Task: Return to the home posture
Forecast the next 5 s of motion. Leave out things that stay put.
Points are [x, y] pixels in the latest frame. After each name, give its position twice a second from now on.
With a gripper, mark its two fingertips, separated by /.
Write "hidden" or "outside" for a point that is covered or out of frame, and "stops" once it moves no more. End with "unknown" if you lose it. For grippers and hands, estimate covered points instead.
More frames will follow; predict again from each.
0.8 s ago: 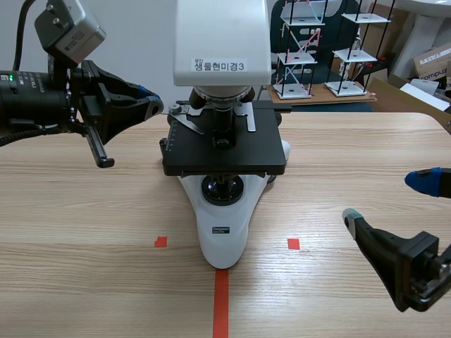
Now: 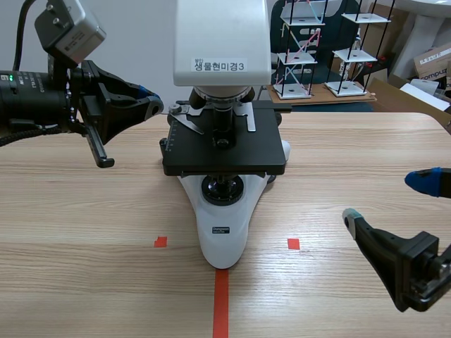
robot's left gripper: [157, 102]/[157, 102] [143, 115]/[143, 115] [50, 134]/[65, 148] outside/[8, 226] outside/[2, 255] outside outside stops

